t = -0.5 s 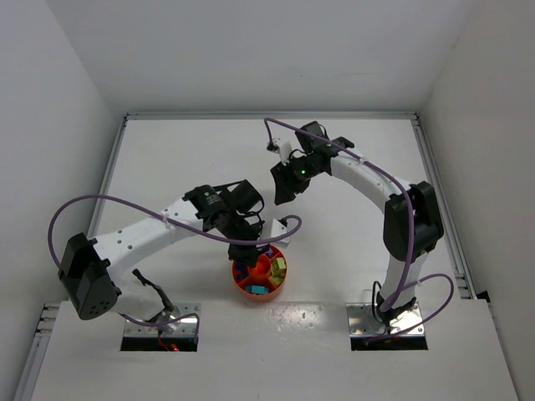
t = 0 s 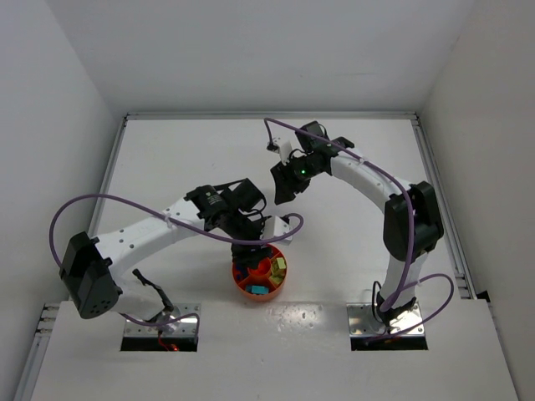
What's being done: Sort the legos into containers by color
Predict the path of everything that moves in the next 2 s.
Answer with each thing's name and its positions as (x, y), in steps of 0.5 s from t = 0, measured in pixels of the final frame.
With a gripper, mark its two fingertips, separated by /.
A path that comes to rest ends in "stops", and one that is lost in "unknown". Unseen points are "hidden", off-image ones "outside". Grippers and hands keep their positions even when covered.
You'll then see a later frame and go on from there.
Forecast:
robot's left gripper: (260, 251)/(257, 269) (259, 242)/(257, 264) (228, 187)/(243, 211) (195, 189)/(216, 199) (189, 190)/(210, 198)

